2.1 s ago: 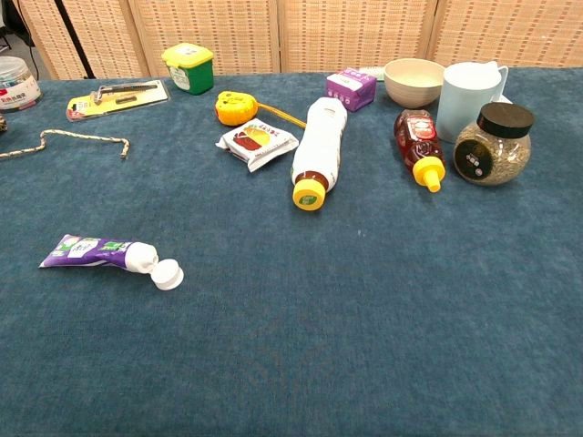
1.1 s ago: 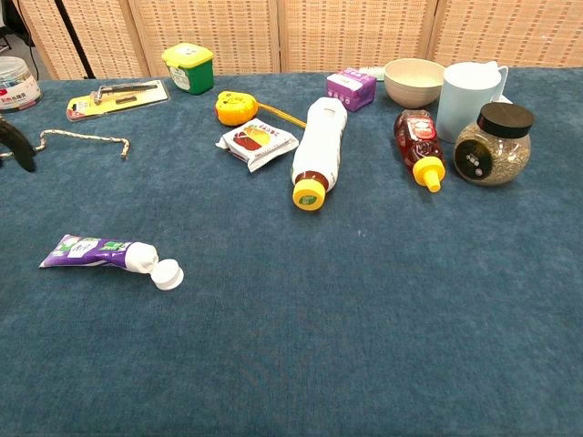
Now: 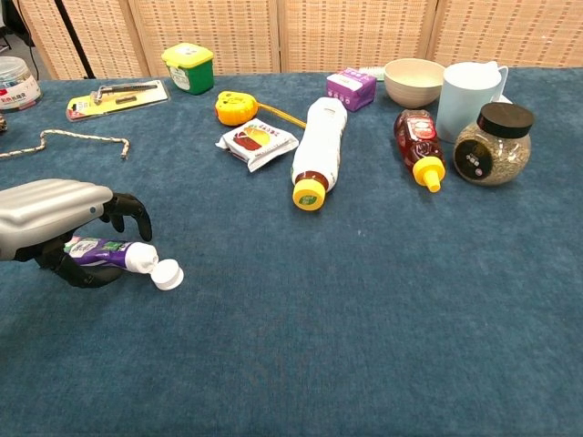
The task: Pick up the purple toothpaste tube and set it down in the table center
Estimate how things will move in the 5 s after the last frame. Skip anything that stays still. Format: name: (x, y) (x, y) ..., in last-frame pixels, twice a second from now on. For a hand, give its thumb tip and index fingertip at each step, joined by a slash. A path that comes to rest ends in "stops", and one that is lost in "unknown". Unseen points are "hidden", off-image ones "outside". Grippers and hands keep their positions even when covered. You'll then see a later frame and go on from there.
purple toothpaste tube: (108, 255) (108, 255) (106, 256) (97, 263) (91, 263) (92, 235) (90, 196) (113, 157) (150, 122) (200, 102) (247, 104)
left robot hand: (121, 271)/(148, 239) (124, 274)/(148, 246) (125, 271)/(146, 248) (120, 273)/(140, 251) (118, 269)/(138, 247) (118, 243)/(139, 222) (118, 204)/(142, 182) (141, 165)/(167, 142) (178, 130)/(204, 105) (228, 110)/(254, 85) (275, 110)/(300, 84)
right robot hand: outside outside outside outside outside outside outside outside outside (534, 173)/(507, 15) (465, 172)/(449, 26)

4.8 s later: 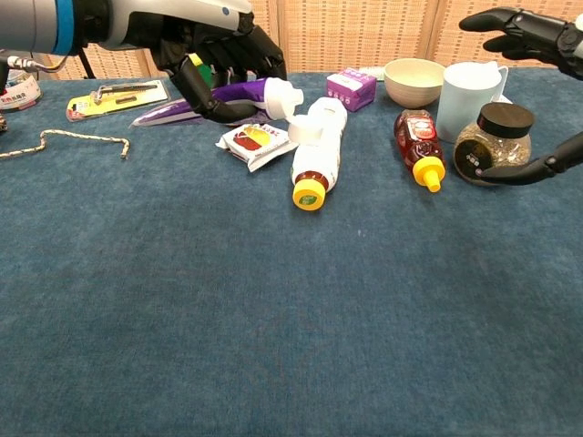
purple toothpaste tube: (227, 102) (276, 106) (304, 113) (317, 118) (320, 124) (318, 134) (309, 150) (310, 145) (280, 128) (267, 115) (280, 108)
left robot hand: (256, 108)/(282, 83) (304, 112)/(327, 86) (335, 117)/(353, 91) (350, 120)/(365, 94) (353, 127)/(367, 101) (350, 138)/(365, 111) (345, 156)/(362, 130) (341, 148)/(358, 124) (311, 132)/(328, 107) (297, 121)/(314, 95) (312, 116)/(328, 89)
right robot hand: (480, 175)/(460, 25) (443, 168)/(434, 27) (416, 163)/(416, 29) (405, 161)/(411, 31) (403, 155)/(412, 25) (400, 152)/(408, 21) (393, 154)/(396, 24) (402, 150)/(408, 23) (415, 118)/(427, 26) (477, 60)/(445, 24) (565, 0)/(455, 18)

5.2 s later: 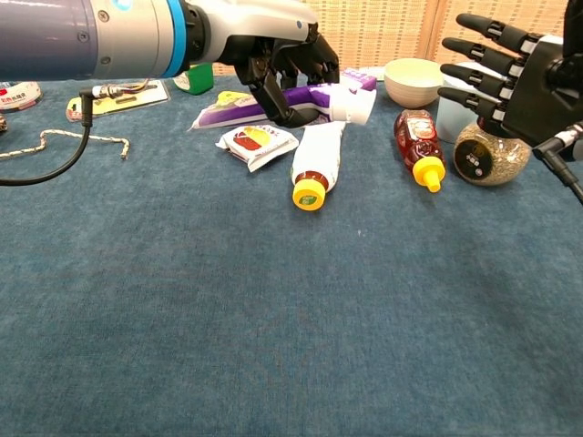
purple toothpaste tube: (286, 106) (308, 104) (326, 102) (343, 108) (357, 111) (367, 112) (371, 113) (369, 114) (368, 119) stops
left robot hand: (319, 114)/(335, 86) (343, 112)/(357, 84) (362, 108)/(373, 80) (378, 114)/(388, 86) (392, 117)/(401, 89) (404, 118)/(411, 89) (409, 119)/(416, 91) (409, 121)/(416, 92) (410, 121)/(420, 92) stops
right robot hand: (572, 0)/(457, 18) (556, 0)/(456, 22) (539, 0)/(449, 21) (511, 0)/(432, 23) (486, 0)/(418, 26) (466, 0)/(409, 28) (459, 0)/(406, 27) (448, 0)/(404, 29) (445, 0)/(406, 29) (441, 0)/(407, 30) (438, 0)/(407, 32)

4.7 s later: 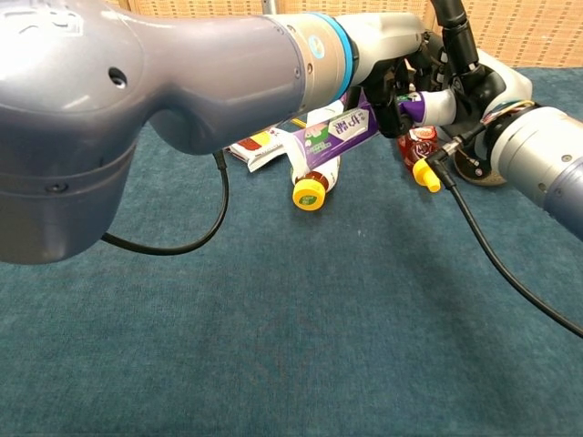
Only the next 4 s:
purple toothpaste tube: (368, 125) (367, 122) (332, 123) (287, 174) (283, 223) (293, 242) stops
left robot hand: (412, 119)/(424, 92) (409, 117)/(423, 90) (374, 119)/(390, 92) (326, 174)/(344, 149) (294, 188)/(327, 153) (204, 120)/(247, 82) outside outside outside
right robot hand: (437, 0)/(407, 32) (439, 0)/(406, 32) (475, 0)/(422, 21) (523, 0)/(460, 6) (567, 0)/(492, 0) (556, 20)/(513, 0) (552, 97)/(551, 7) outside outside

